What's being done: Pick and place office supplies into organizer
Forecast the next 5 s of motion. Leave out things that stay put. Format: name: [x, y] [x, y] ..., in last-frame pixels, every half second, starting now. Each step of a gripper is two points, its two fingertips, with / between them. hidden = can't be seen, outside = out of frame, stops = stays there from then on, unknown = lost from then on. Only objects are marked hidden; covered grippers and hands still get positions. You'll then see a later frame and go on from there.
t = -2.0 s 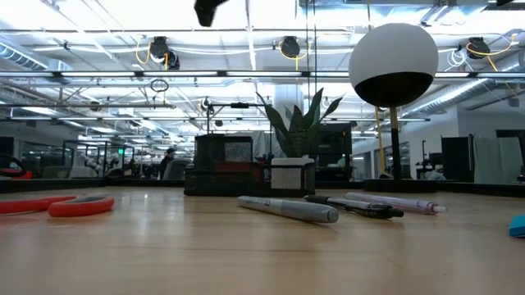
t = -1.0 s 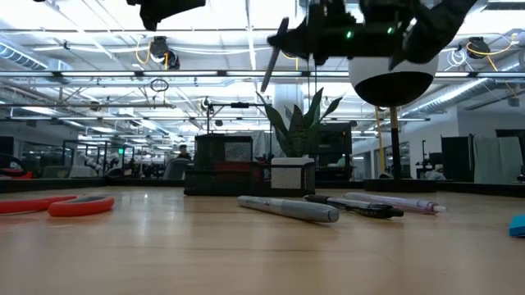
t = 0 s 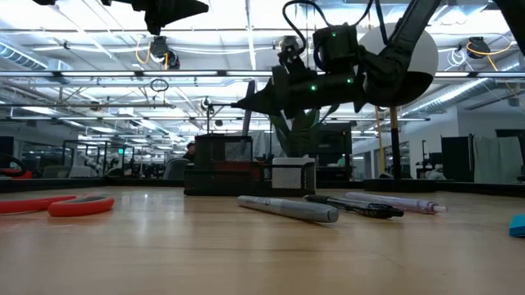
blue pen: [247, 117] [244, 138] [227, 164] stops
robot's right gripper: [244, 105]/[245, 106] [245, 111]/[249, 114] [247, 82]/[250, 84] [263, 32]/[264, 35] [264, 11]/[264, 15] [270, 4]/[269, 14] outside/[306, 0] [335, 52]/[340, 59] [371, 101]/[380, 101] [369, 134]/[378, 133] [366, 147]/[374, 149]

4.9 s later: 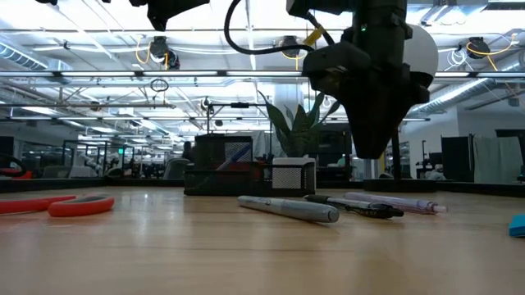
light purple pen: [395, 202] [395, 202] [395, 202] [395, 202] [395, 202] [401, 201] [405, 201] [405, 201] [404, 200] [391, 181] [346, 134]
robot's right gripper: [366, 147]/[375, 148] [365, 147]/[373, 149] [363, 147]/[372, 149] [362, 147]/[372, 150] [353, 161]/[368, 164] [390, 202]/[404, 202] [402, 205]/[405, 206] [411, 207]/[410, 204] [415, 206]/[414, 206] [397, 190]/[396, 190] [345, 121]/[345, 122]

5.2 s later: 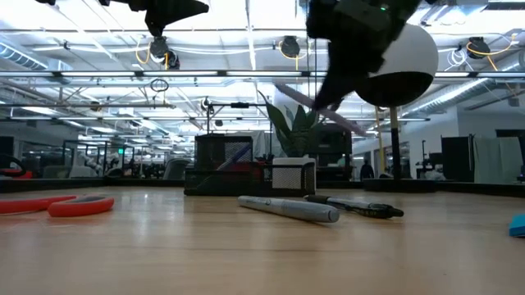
light purple pen: [322, 111] [268, 53] [256, 34] [253, 27] [252, 24] [251, 24] [251, 24] [251, 24] [248, 23] hidden hidden
robot's left gripper: [208, 6]/outside [208, 5]/outside [209, 2]/outside [227, 4]/outside outside [243, 1]/outside outside outside [244, 10]/[244, 4] outside outside
robot's right gripper: [312, 100]/[313, 101] [259, 40]/[259, 41] [249, 20]/[250, 21] [248, 16]/[249, 17] [248, 16]/[249, 17] [248, 16]/[249, 17] [248, 14]/[248, 16] [247, 12]/[249, 17] outside outside outside

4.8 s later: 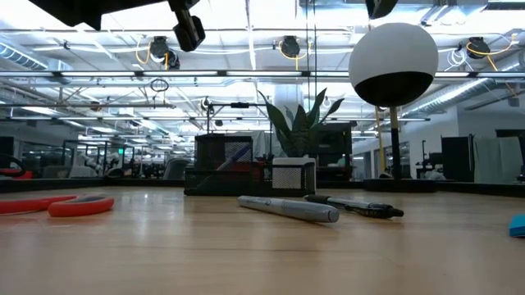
light purple pen: hidden hidden hidden hidden hidden hidden hidden [262, 5] [267, 45] [258, 85] [246, 120]
robot's left gripper: outside outside outside outside outside outside outside outside [196, 7]/outside [196, 6]/outside [199, 11]/outside
robot's right gripper: outside outside outside outside outside outside outside outside [245, 24]/[245, 25] [249, 68]/[249, 68] [233, 98]/[234, 98]

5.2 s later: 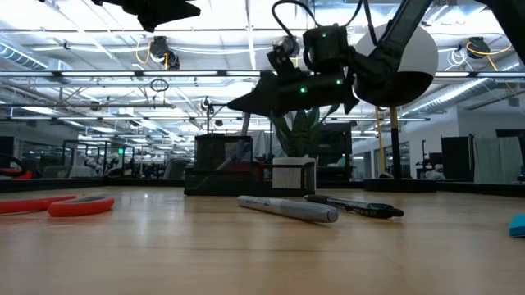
light purple pen: [244, 135] [235, 150] [232, 157] [232, 157] [232, 157] [232, 157] [232, 157] hidden hidden hidden hidden
robot's left gripper: [200, 11]/outside [200, 11]/outside [198, 13]/outside [203, 32]/[194, 20] [204, 60]/[191, 49] [228, 91]/[211, 88] [251, 146]/[231, 150] [263, 173]/[236, 181] [258, 198]/[240, 205] [262, 204]/[248, 210] [254, 208]/[251, 209]
robot's right gripper: [234, 106]/[235, 106] [233, 105]/[236, 107] [239, 64]/[241, 66] [252, 28]/[253, 31] [254, 21]/[255, 24] [282, 6]/[282, 11] outside/[292, 2] stops

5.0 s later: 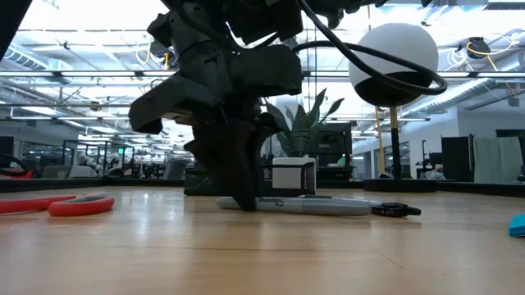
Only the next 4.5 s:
grey Sharpie marker: [294, 206] [287, 205] [281, 134] [270, 102] [248, 44] hidden [313, 193] [330, 195] [334, 197] [334, 197]
robot's left gripper: [254, 208]/[251, 209] [247, 202]/[244, 203] [250, 135]/[248, 136] [247, 105]/[247, 105] [239, 51]/[239, 49] [227, 9]/[227, 7] [228, 7]/[228, 7] [228, 13]/[228, 12] stops
robot's right gripper: outside/[293, 4] outside/[292, 3] outside/[292, 1] outside outside outside outside outside outside/[300, 7] [315, 46]/[310, 51]

